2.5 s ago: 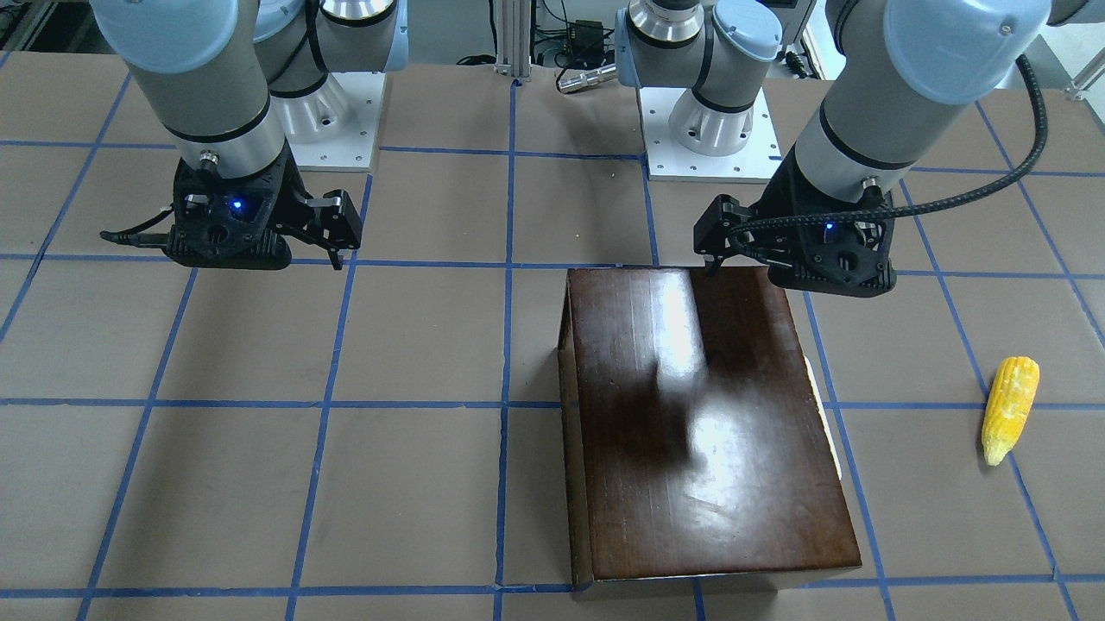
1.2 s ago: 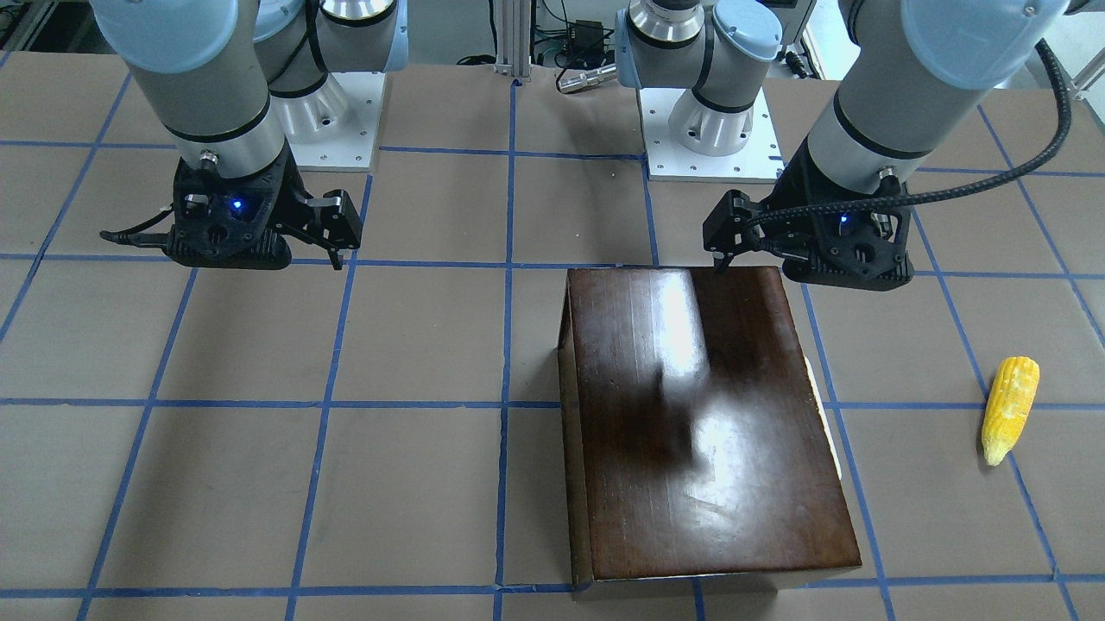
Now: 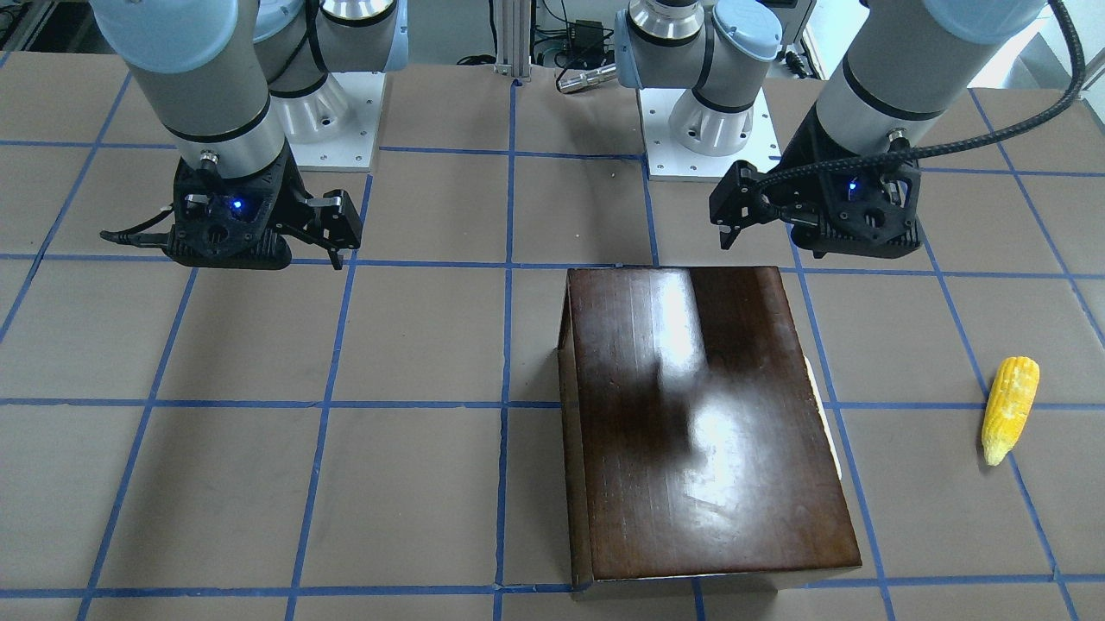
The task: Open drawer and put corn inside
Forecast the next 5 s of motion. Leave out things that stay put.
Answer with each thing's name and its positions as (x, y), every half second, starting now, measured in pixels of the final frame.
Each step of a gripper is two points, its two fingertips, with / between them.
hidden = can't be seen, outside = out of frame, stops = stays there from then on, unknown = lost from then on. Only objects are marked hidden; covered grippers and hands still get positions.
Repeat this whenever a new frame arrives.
robot's left gripper: (809, 252)/(726, 244) (812, 249)/(727, 241) (811, 249)/(726, 240) (811, 250)/(727, 241) (810, 254)/(727, 245) (837, 270)/(753, 264) (933, 301)/(858, 298) (955, 347)/(889, 339) (940, 379)/(880, 367) (903, 405)/(849, 392) (882, 418)/(831, 405)

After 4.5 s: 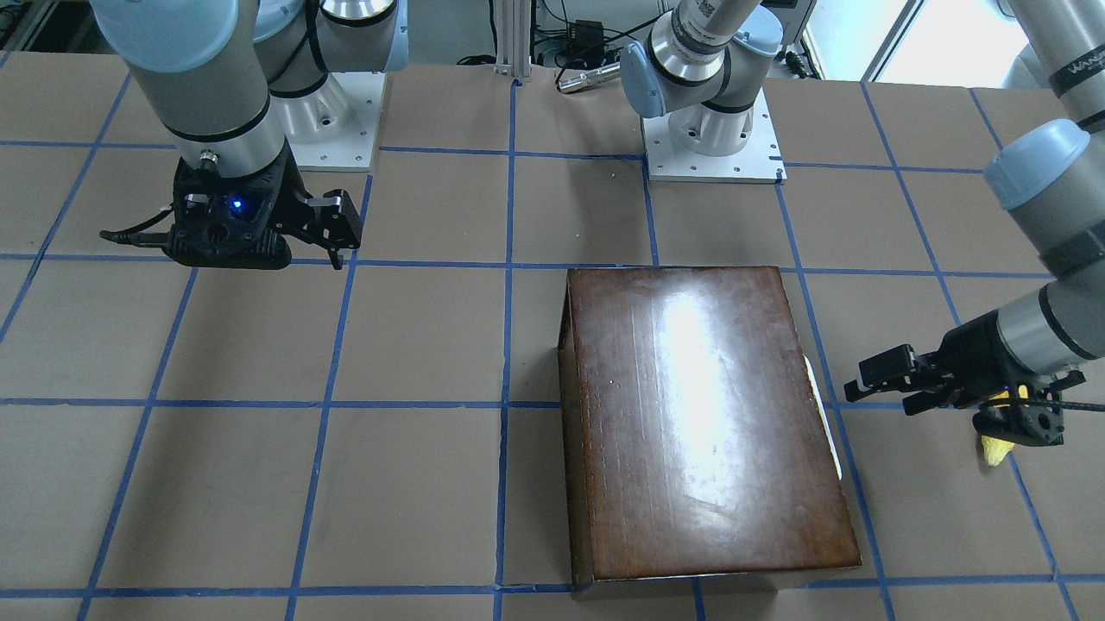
wooden drawer with white handle: (729, 419) (729, 419) (729, 419) (729, 419) (729, 419) (729, 419) (729, 419) (729, 419) (729, 419) (744, 419) (759, 419)
robot's left gripper: (901, 407)/(847, 394) (881, 418)/(830, 406) (870, 424)/(822, 412) (853, 430)/(806, 416) (847, 434)/(800, 420) (855, 435)/(807, 421) (851, 434)/(804, 420) (850, 436)/(804, 423) (856, 437)/(808, 424) (873, 437)/(822, 424) (890, 435)/(838, 422)

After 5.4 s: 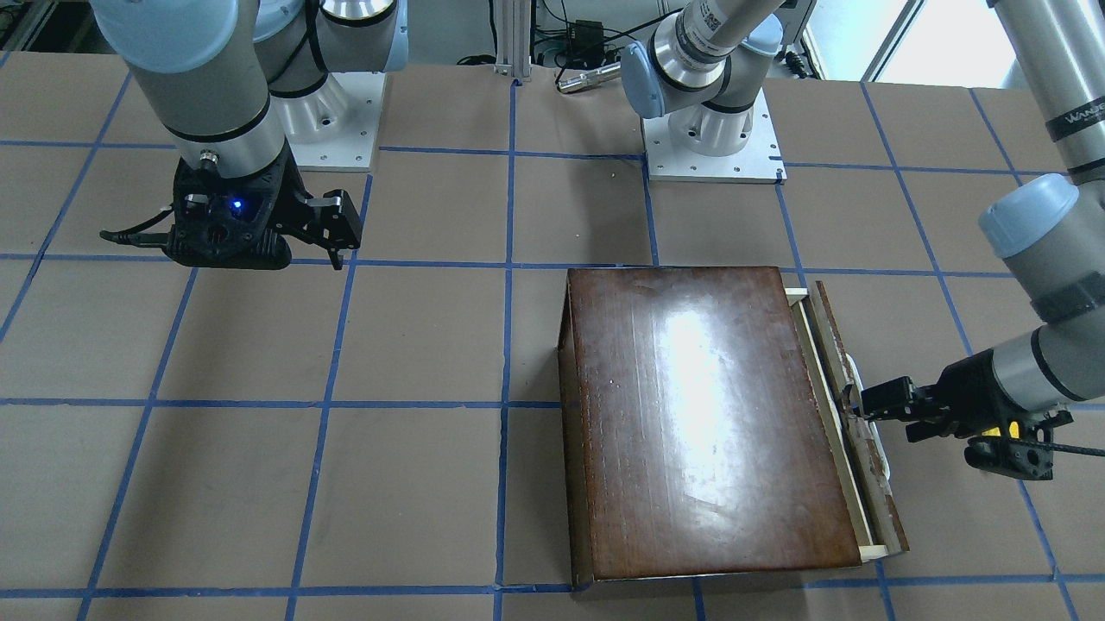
wooden drawer with white handle: (770, 419) (777, 419) (784, 419) (792, 418) (802, 417) (815, 417) (829, 417) (839, 417) stops
robot's left gripper: (903, 434)/(849, 421) (906, 434)/(853, 420) (914, 432)/(861, 418) (922, 431)/(869, 416) (942, 429)/(888, 413) (954, 431)/(898, 414) (971, 431)/(913, 413) (982, 428)/(925, 409) (1029, 406)/(969, 389) (1079, 392)/(1016, 366) (1079, 397)/(1018, 367)

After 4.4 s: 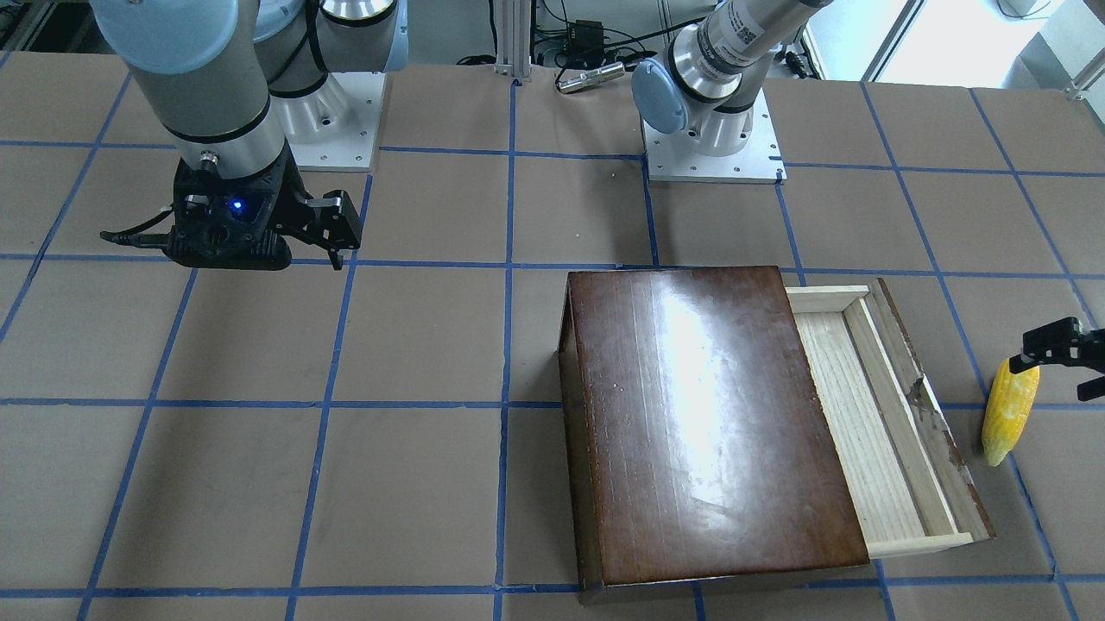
yellow corn cob: (1010, 409) (1010, 409) (1010, 409) (1012, 409) (1015, 410) (1018, 410) (1035, 405) (1056, 398) (1077, 392) (1035, 394) (971, 399)
robot's left gripper: (1074, 394)/(1011, 369) (1081, 394)/(1020, 365) (1057, 400)/(1000, 369) (1038, 406)/(984, 377) (1035, 408)/(985, 380) (1027, 398)/(1005, 386) (1066, 391)/(1049, 383) outside/(1091, 372) (1099, 365)/(1080, 360) (1044, 358)/(1025, 355) (959, 362)/(941, 362)

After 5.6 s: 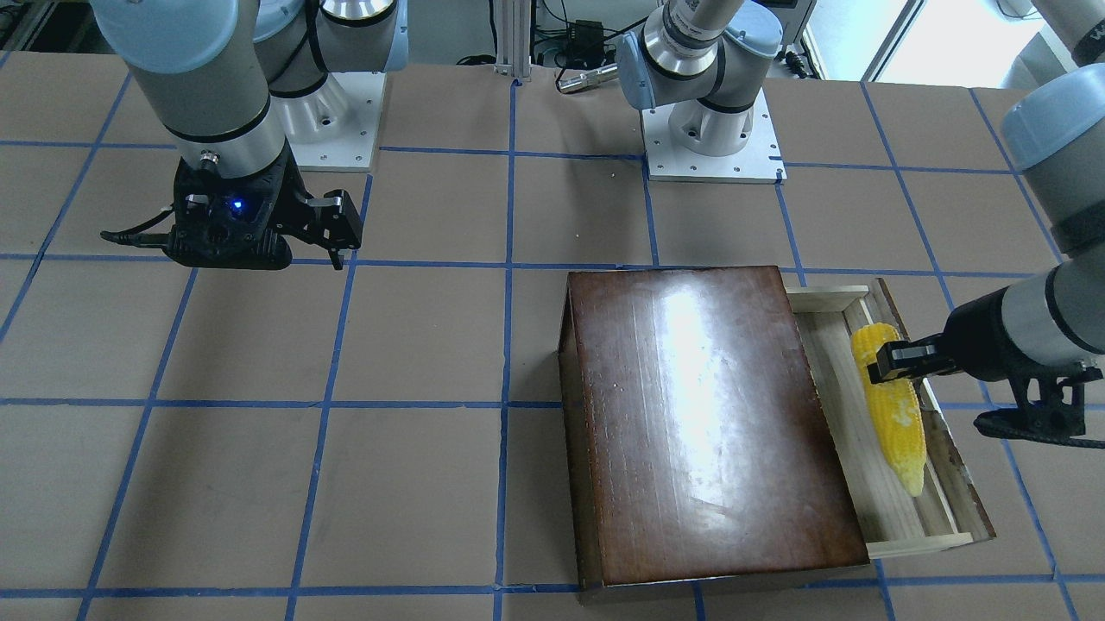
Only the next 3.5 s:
robot's left gripper: (887, 376)/(872, 376) (862, 391)/(848, 392) (867, 393)/(836, 395) (905, 383)/(840, 387) (929, 361)/(856, 362) (863, 337)/(781, 332) (802, 303)/(719, 292) (794, 277)/(715, 268)

